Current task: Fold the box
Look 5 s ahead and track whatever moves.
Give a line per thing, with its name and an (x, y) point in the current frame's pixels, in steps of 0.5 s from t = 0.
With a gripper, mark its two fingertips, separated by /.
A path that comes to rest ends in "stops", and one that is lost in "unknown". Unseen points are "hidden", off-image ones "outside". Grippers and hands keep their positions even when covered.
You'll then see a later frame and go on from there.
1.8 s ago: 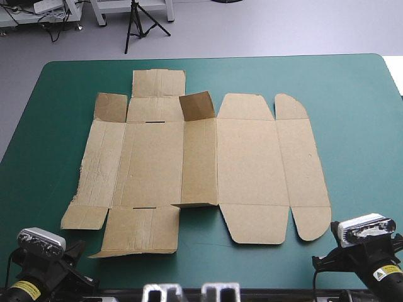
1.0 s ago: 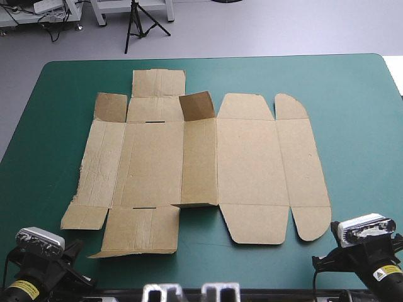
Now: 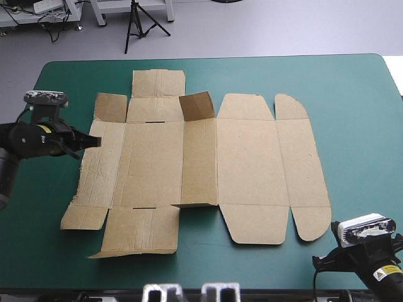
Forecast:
brown cardboard box: (199, 165) (199, 165) (199, 165) (199, 165) (199, 165) (200, 164) (202, 163) (207, 166) (212, 171) (220, 176) (233, 186)
left gripper: (74, 133)/(81, 138) (70, 141)/(76, 147) (67, 150)/(71, 155) (73, 167)/(75, 170) (83, 179)/(86, 177) (99, 178)/(104, 175) (110, 177)/(114, 174) (121, 161)/(125, 160) (141, 133)/(143, 134) (166, 111)/(168, 115) (194, 111)/(195, 114)

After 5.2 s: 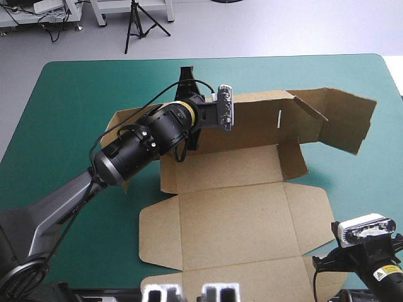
brown cardboard box: (238, 191) (239, 199) (239, 199) (239, 199) (237, 198) (232, 198) (231, 199) stops
left gripper: (201, 113)/(202, 117) (206, 121)/(206, 126) stops
right gripper: (332, 223)/(338, 221) (351, 175)/(355, 172) (337, 107)/(340, 102) (321, 97)/(322, 92) (313, 107)/(314, 102) (307, 120)/(308, 116) (313, 135)/(314, 130) (304, 155)/(305, 151) (306, 160)/(307, 155) (305, 163)/(306, 158) (297, 168)/(297, 164)

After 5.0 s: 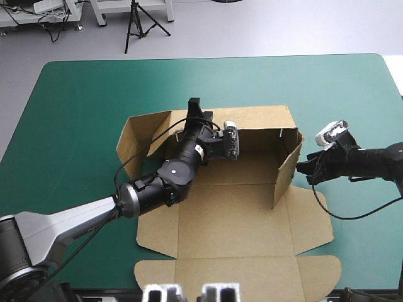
brown cardboard box: (229, 199) (229, 199) (231, 196) (230, 194) (226, 192) (227, 192) (228, 193) (231, 195) (233, 196) (230, 196) (227, 188)
left gripper: (205, 120)/(205, 125) (205, 120)/(205, 124) (205, 119)/(205, 123) (205, 117)/(205, 124) (206, 108)/(206, 137) (212, 117)/(211, 151) (227, 141)/(225, 171) (201, 129)/(222, 154) (119, 107)/(162, 121) (43, 100)/(85, 103) (30, 106)/(66, 106)
right gripper: (297, 169)/(297, 164) (289, 163)/(295, 158) (281, 155)/(293, 148) (278, 142)/(291, 138) (278, 138)/(289, 137) (278, 138)/(288, 137) (278, 138)/(287, 137) (280, 140)/(288, 138) (282, 135)/(289, 134) (277, 129)/(284, 128) (269, 124)/(275, 124)

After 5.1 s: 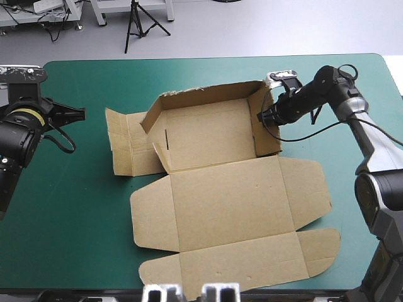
brown cardboard box: (227, 185) (225, 183) (224, 181) (226, 183) (236, 190) (227, 162) (220, 135) (217, 128) (211, 127) (204, 125) (205, 122)
left gripper: (30, 108)/(64, 108) (43, 119)/(67, 121) (56, 129)/(69, 134) (66, 136)/(73, 143) (71, 138)/(76, 144) (78, 131)/(82, 137) (82, 111)/(85, 117) (75, 101)/(76, 108) (58, 106)/(60, 113) (42, 110)/(43, 117) (65, 100)/(67, 106)
right gripper: (266, 123)/(273, 123) (268, 122)/(274, 122) (270, 121)/(276, 121) (271, 123)/(276, 122) (268, 128)/(274, 126) (274, 101)/(280, 99) (288, 78)/(295, 76) (296, 72)/(304, 69) (298, 68)/(306, 65) (300, 64)/(308, 61) (293, 62)/(300, 59)

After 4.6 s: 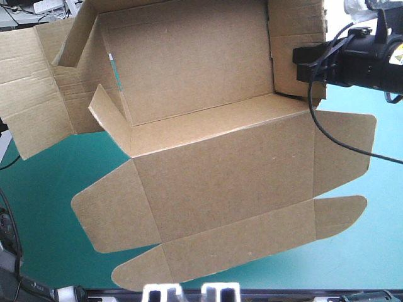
brown cardboard box: (203, 125) (206, 121) (209, 118) (211, 117) (208, 118) (201, 124) (192, 138) (175, 143) (179, 144) (191, 156) (201, 176)
left gripper: (38, 111)/(40, 118) (73, 96)/(75, 102) (109, 81)/(111, 86) (122, 78)/(123, 84) (123, 85)/(123, 91) (122, 97)/(120, 102) (117, 107)/(114, 113) (102, 106)/(95, 114) (108, 106)/(99, 111) (126, 113)/(118, 115) (144, 122)/(137, 123)
right gripper: (301, 64)/(309, 60) (290, 61)/(298, 58) (280, 59)/(287, 57) (273, 58)/(280, 56) (268, 60)/(275, 58) (252, 67)/(259, 65) (229, 79)/(236, 76) (213, 87)/(220, 85) (224, 94)/(231, 92) (238, 107)/(245, 105) (247, 123)/(253, 122)

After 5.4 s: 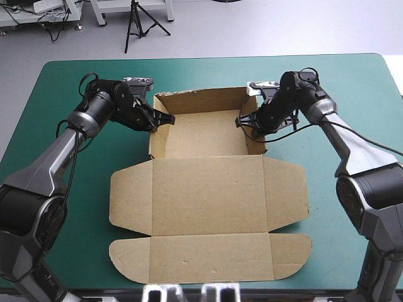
brown cardboard box: (209, 191) (206, 189) (203, 187) (203, 187) (203, 187) (211, 186) (259, 180) (308, 175) (336, 170) stops
left gripper: (158, 128)/(152, 130) (161, 124)/(151, 126) (165, 119)/(147, 119) (125, 128)/(114, 138) (87, 150)/(85, 165) (64, 214)/(69, 219) (63, 220)/(68, 224) (62, 225)/(67, 229) (60, 228)/(64, 232) (54, 225)/(59, 228) (52, 222)/(57, 225)
right gripper: (253, 135)/(259, 134) (251, 136)/(258, 135) (249, 136)/(256, 134) (255, 127)/(264, 125) (258, 123)/(268, 120) (260, 133)/(266, 132) (312, 133)/(319, 133) (365, 133)/(371, 134) (391, 133)/(402, 134) (388, 122)/(402, 126) (382, 118)/(402, 123)

